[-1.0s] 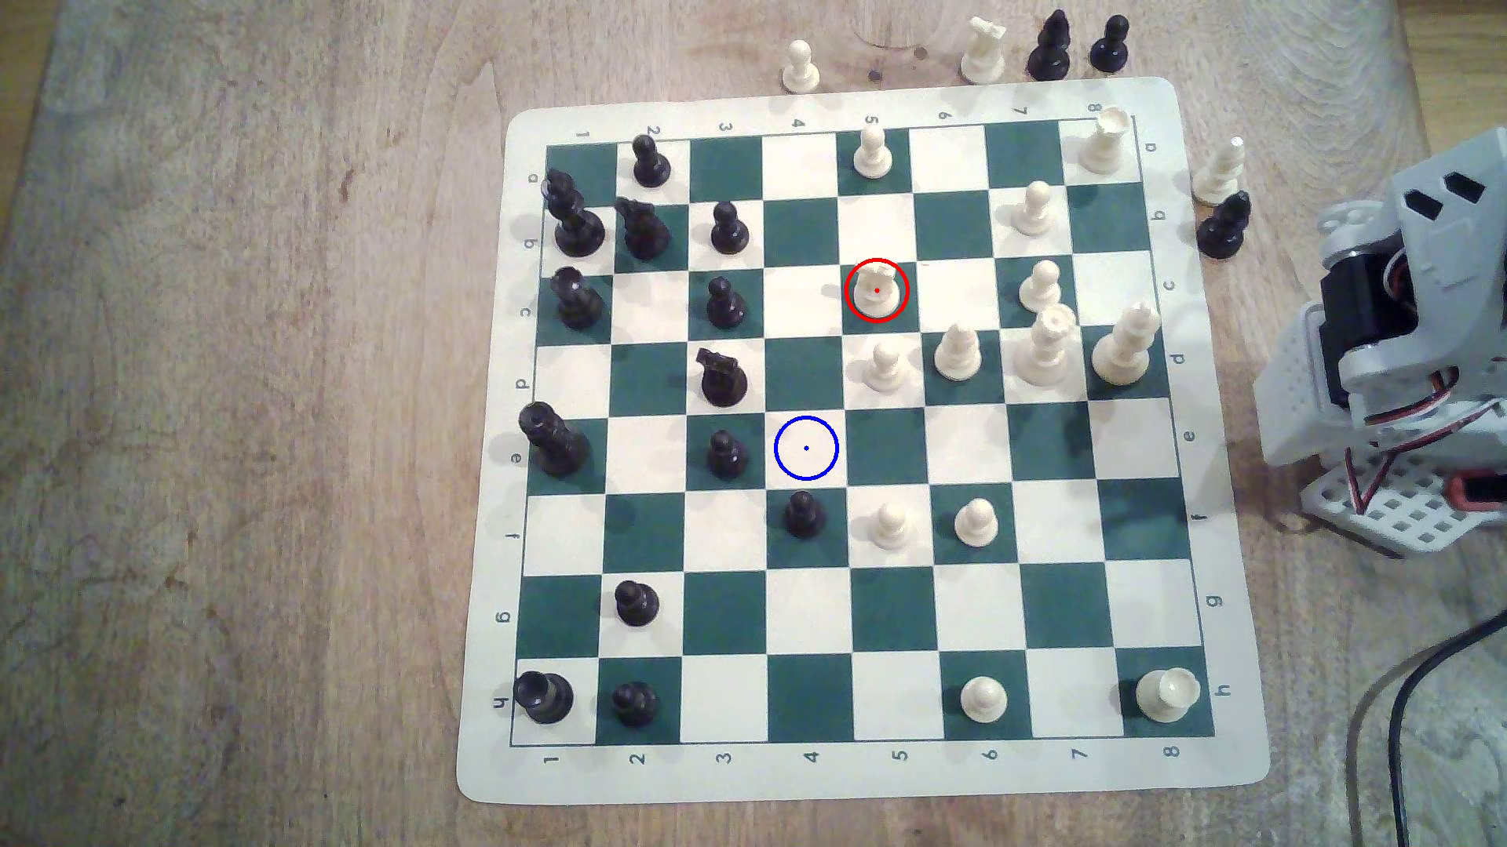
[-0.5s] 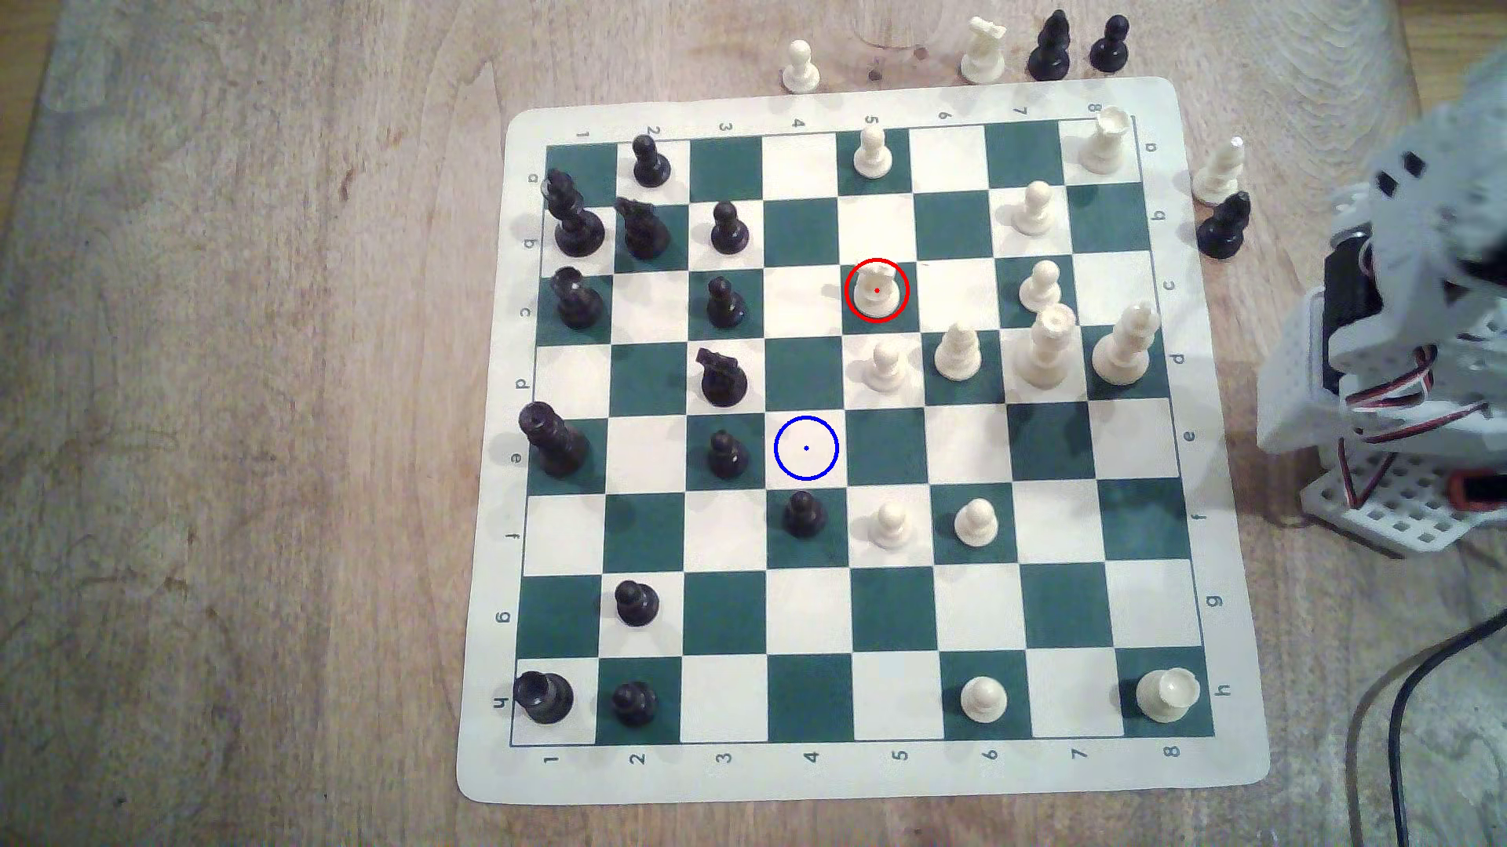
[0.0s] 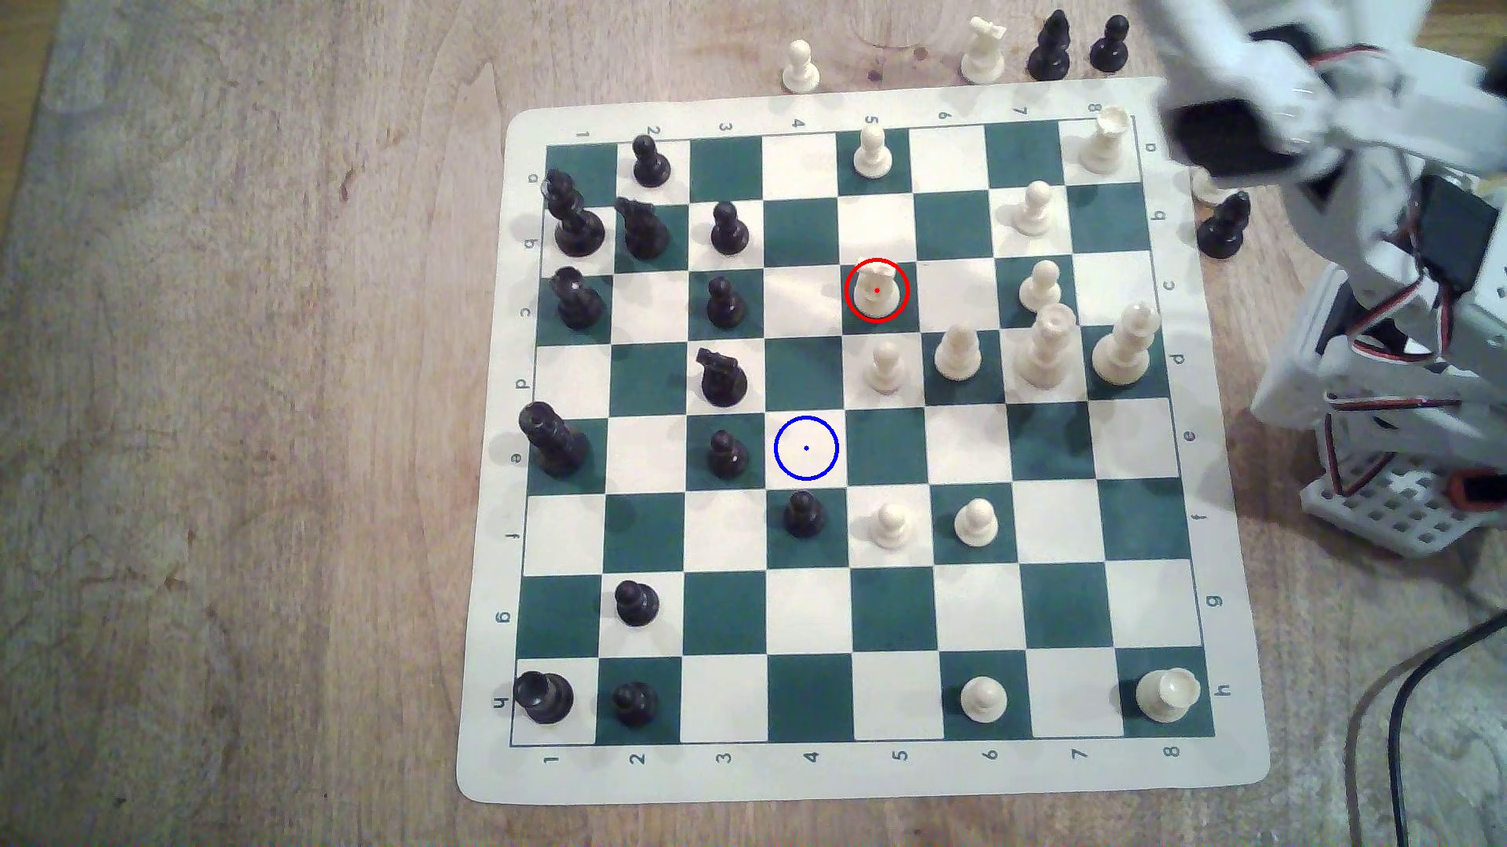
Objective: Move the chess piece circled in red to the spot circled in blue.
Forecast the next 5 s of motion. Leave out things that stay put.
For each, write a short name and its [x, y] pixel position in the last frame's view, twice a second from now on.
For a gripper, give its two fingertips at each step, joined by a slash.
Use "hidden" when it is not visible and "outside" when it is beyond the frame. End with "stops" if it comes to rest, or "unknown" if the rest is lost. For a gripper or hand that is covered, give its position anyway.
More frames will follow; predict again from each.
white knight chess piece: [876, 289] [876, 289] [876, 289] [876, 289] [876, 289] [876, 289] [876, 289] [876, 289] [846, 298] [815, 306] [793, 329]
gripper: outside [900, 59]/[900, 60] [898, 175]/[895, 185] [895, 238]/[887, 262] [868, 250]/[859, 276] [867, 252]/[857, 278] [860, 266]/[853, 288] [858, 274]/[853, 289] [862, 272]/[860, 277] [866, 216]/[864, 221] [787, 330]/[786, 337]

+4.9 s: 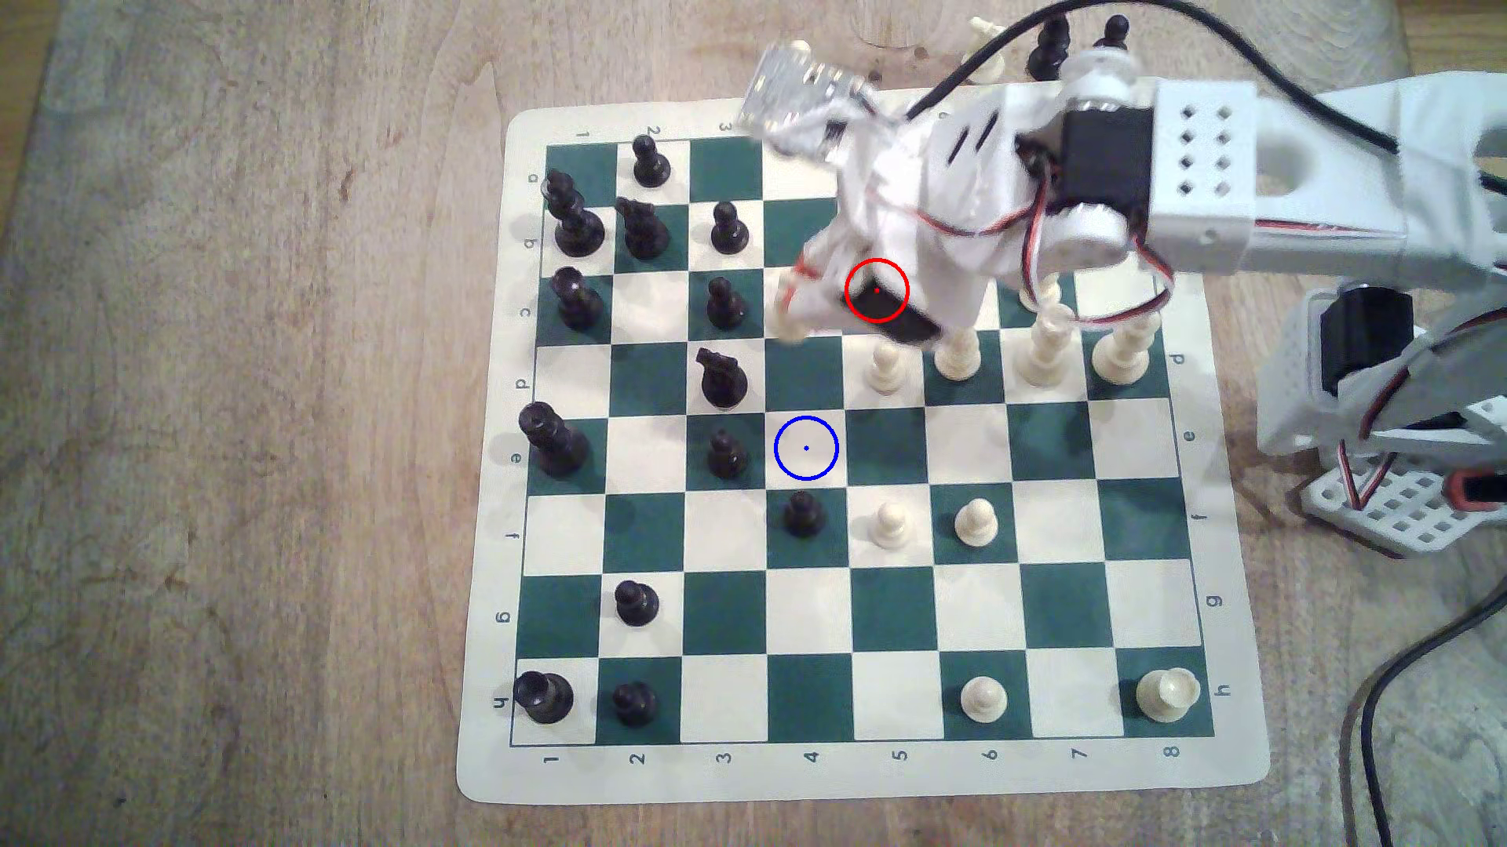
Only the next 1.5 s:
white knight chess piece: [791, 313] [801, 395] [811, 429] [810, 439]
gripper: [789, 297]/[788, 303] [774, 392]/[774, 398] [802, 423]/[802, 429] [802, 434]/[802, 440]

